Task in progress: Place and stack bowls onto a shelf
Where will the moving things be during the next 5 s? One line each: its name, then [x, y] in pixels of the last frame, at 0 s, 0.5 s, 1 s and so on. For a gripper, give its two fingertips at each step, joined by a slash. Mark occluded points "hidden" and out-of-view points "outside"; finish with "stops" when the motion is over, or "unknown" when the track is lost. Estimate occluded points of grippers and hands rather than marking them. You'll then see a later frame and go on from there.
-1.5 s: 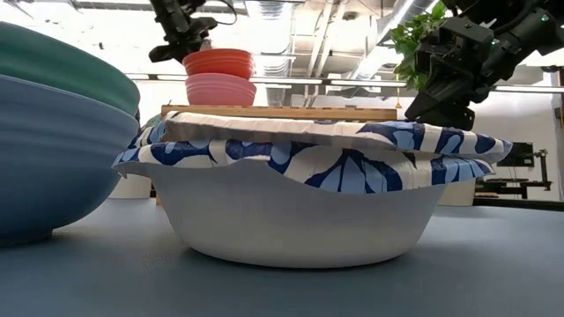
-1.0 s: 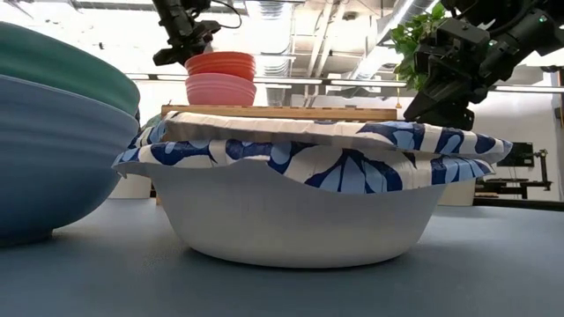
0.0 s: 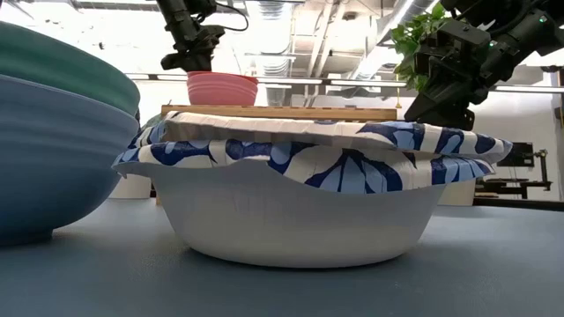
robot's left gripper: [206, 84]/[212, 81] [205, 84]/[214, 79] [209, 65]/[218, 58] [229, 58]/[236, 50] [234, 67]/[242, 62] [228, 82]/[237, 77] [223, 87]/[234, 84] [218, 90]/[228, 87] [215, 63]/[224, 58] outside outside

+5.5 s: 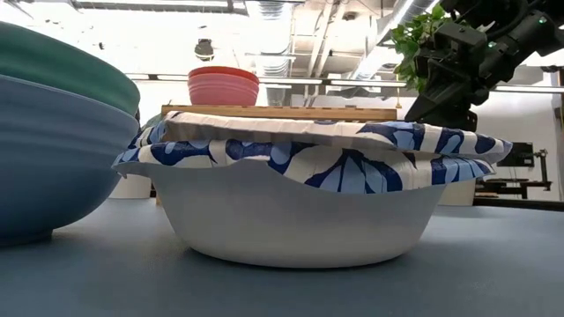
green bowl: [40, 104] [40, 104] [40, 104] [40, 104] [42, 104] [45, 105] [48, 106] [51, 108] [55, 98] [67, 70] [86, 42]
blue bowl: [40, 156] [40, 156] [40, 156] [40, 156] [42, 156] [45, 156] [49, 156] [51, 157] [51, 144] [49, 143] [44, 156]

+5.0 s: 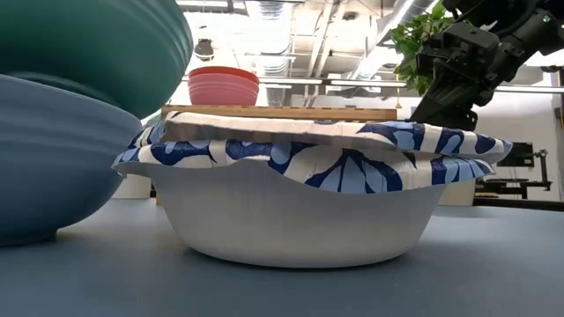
green bowl: [86, 42] [150, 9] [201, 3] [197, 2] [189, 6] [204, 14] [214, 38] [224, 62] [220, 47] [223, 39] [226, 41]
robot's left gripper: outside outside outside outside outside outside [216, 14]/[216, 14] [228, 48]/[228, 48] [214, 22]/[214, 22] stops
robot's right gripper: [414, 120]/[416, 137] [414, 120]/[416, 137] [414, 120]/[415, 137] [405, 125]/[409, 139] [396, 124]/[401, 137] stops

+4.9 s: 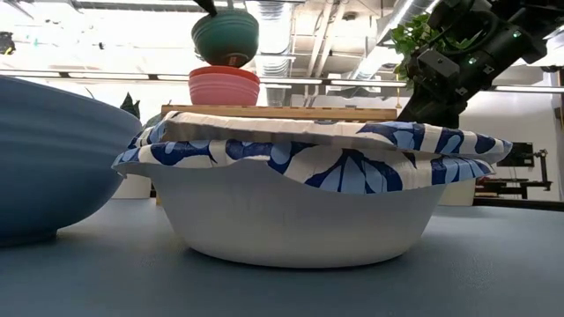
green bowl: [226, 39] [226, 52] [226, 64] [225, 69] [225, 70] [225, 70] [225, 70] [225, 72] stops
robot's left gripper: [216, 15]/[216, 15] [213, 46]/[213, 46] [214, 45]/[214, 45] [215, 45]/[214, 45] [215, 45]/[210, 45] [218, 17]/[218, 15] [220, 17]/[225, 16] [216, 48]/[222, 47] [215, 42]/[221, 40] [181, 45]/[176, 34] [129, 80]/[115, 67]

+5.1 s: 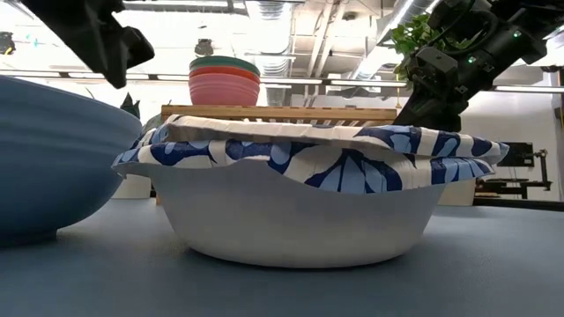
blue bowl: [44, 156] [44, 156] [38, 153] [38, 143] [59, 103] [86, 70] [115, 39] [144, 7] hidden hidden hidden
robot's left gripper: [119, 84]/[103, 71] [92, 140]/[68, 133] [66, 181]/[49, 181] [65, 167]/[65, 167] [103, 119]/[103, 119] [131, 100]/[131, 100] [138, 60]/[138, 60] [146, 23]/[146, 23] [146, 7]/[146, 7] outside outside

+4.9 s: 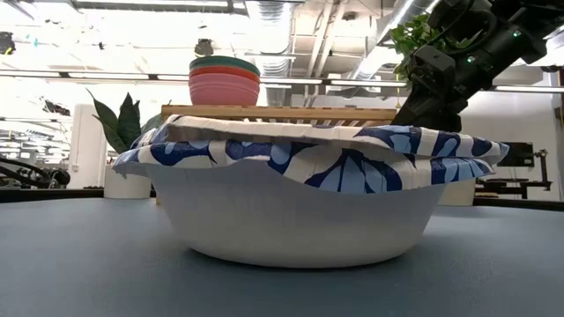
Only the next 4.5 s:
blue bowl: hidden hidden hidden hidden hidden [211, 0] [224, 15] [226, 50] [224, 55] [225, 71]
robot's left gripper: outside outside outside outside outside outside [209, 23]/[209, 23] [213, 62]/[213, 62] [209, 67]/[209, 67] [206, 69]/[210, 66]

